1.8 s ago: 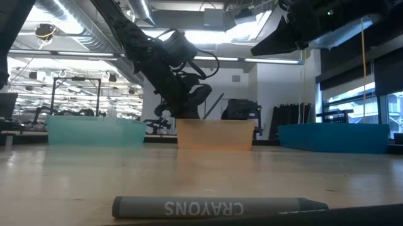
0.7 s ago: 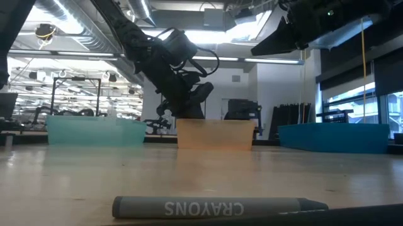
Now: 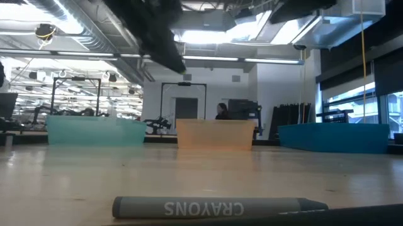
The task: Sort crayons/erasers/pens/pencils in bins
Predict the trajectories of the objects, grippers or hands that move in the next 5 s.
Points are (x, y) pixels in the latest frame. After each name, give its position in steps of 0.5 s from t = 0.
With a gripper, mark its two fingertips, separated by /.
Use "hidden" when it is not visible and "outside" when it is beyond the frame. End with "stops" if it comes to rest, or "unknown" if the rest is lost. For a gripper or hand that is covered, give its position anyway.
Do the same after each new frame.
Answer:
gray crayon: (220, 208) (220, 208) (219, 215) (220, 213) (219, 214) (218, 210) (208, 203) (179, 190) (176, 185) (175, 185) (165, 170)
robot's left gripper: (182, 72)/(185, 72) (127, 40)/(124, 36) (32, 28)/(18, 19) outside outside outside outside outside outside outside outside
robot's right gripper: (273, 19)/(269, 22) outside outside/(295, 7) outside/(257, 11) (250, 89)/(220, 99) outside/(214, 204) (235, 221)/(214, 200) (222, 214)/(211, 203) (219, 212)/(215, 208) (216, 212)/(212, 207) (187, 170)/(185, 168)

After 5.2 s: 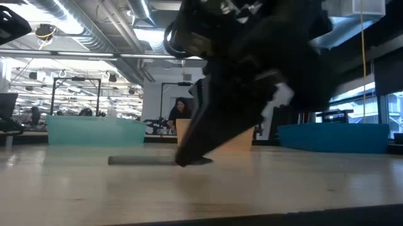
gray crayon: (160, 161) (133, 134) (106, 92) (96, 77) (99, 82) (103, 86) (103, 86) (103, 86) (104, 87) (103, 89) (115, 83)
robot's left gripper: outside (20, 68)/(6, 64) (74, 62)/(67, 60) (71, 65)/(63, 62) (80, 79)/(71, 79) (84, 80)/(76, 79) (89, 83)/(83, 83) (87, 93)/(83, 94) (85, 94)/(84, 94) (83, 95)/(82, 95) (80, 102)/(80, 102)
robot's right gripper: (180, 165)/(179, 164) (151, 140)/(151, 139) (117, 94)/(118, 94) (117, 91)/(118, 90) (118, 92)/(118, 91) (118, 92)/(118, 91) (118, 92)/(119, 92) (118, 92)/(118, 91) (118, 92)/(119, 92) (122, 97)/(123, 97) (149, 85)/(148, 86)

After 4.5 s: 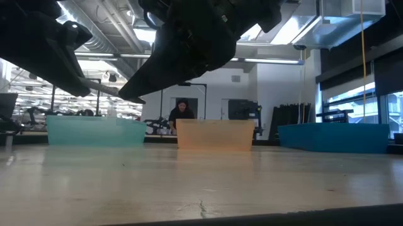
gray crayon: (103, 89) (115, 83) (128, 78) (129, 75) (140, 69) (186, 54) (220, 55) (239, 51) (243, 49) stops
robot's left gripper: (83, 95)/(82, 95) (80, 102)/(80, 102) (112, 81)/(112, 81) (106, 67)/(107, 67) (147, 69)/(148, 69) (191, 57)/(191, 57) (223, 60)/(224, 60) (231, 55)/(231, 55) stops
robot's right gripper: (122, 97)/(123, 97) (149, 85)/(148, 86) (197, 59)/(195, 58) (214, 45)/(213, 45) (233, 50)/(234, 48) (261, 25)/(262, 25) (273, 20)/(272, 22) (262, 40)/(260, 38) (249, 61)/(248, 57) (248, 61)/(248, 59) (248, 61)/(247, 60)

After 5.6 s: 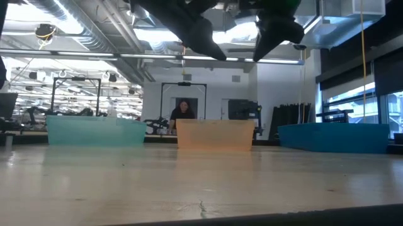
gray crayon: (249, 50) (279, 66) (309, 82) (322, 110) hidden hidden hidden hidden hidden hidden hidden
robot's left gripper: (223, 58)/(225, 59) (216, 58)/(217, 59) (214, 47)/(214, 48) (208, 15)/(208, 14) (206, 13)/(206, 12) (206, 14)/(205, 13) (205, 15)/(204, 15) (204, 16)/(204, 15) (204, 16)/(204, 16) (204, 17)/(204, 17) (168, 45)/(169, 44)
robot's right gripper: (254, 62)/(254, 61) (281, 53)/(281, 53) (309, 83)/(311, 83) (322, 115)/(324, 115) (321, 132)/(323, 131) (324, 140)/(326, 140) (322, 141)/(325, 141) (321, 140)/(324, 139) (321, 140)/(325, 139) (312, 130)/(318, 129) (287, 96)/(291, 95)

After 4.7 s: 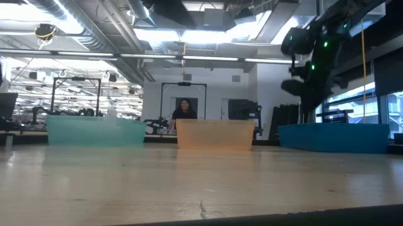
robot's left gripper: (195, 27)/(196, 27) (132, 53)/(132, 52) (79, 38)/(75, 34) (64, 23)/(58, 17) (38, 6)/outside outside stops
robot's right gripper: (304, 114)/(310, 113) (277, 86)/(278, 85) (298, 19)/(288, 24) (348, 2)/(324, 15) outside/(335, 17) outside outside outside outside outside outside

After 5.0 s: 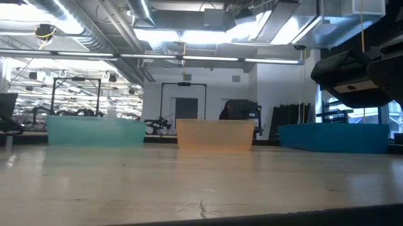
black click pen: (283, 222) (263, 176) (205, 204) (191, 213) (191, 213) (191, 213) (175, 201) (155, 186) (137, 172) (130, 168) (124, 165)
robot's right gripper: outside outside outside/(401, 209) outside/(397, 212) outside/(358, 188) outside/(346, 220) outside (281, 203)/(276, 200) (219, 176)/(218, 174) (174, 141)/(175, 141) (179, 129)/(179, 129)

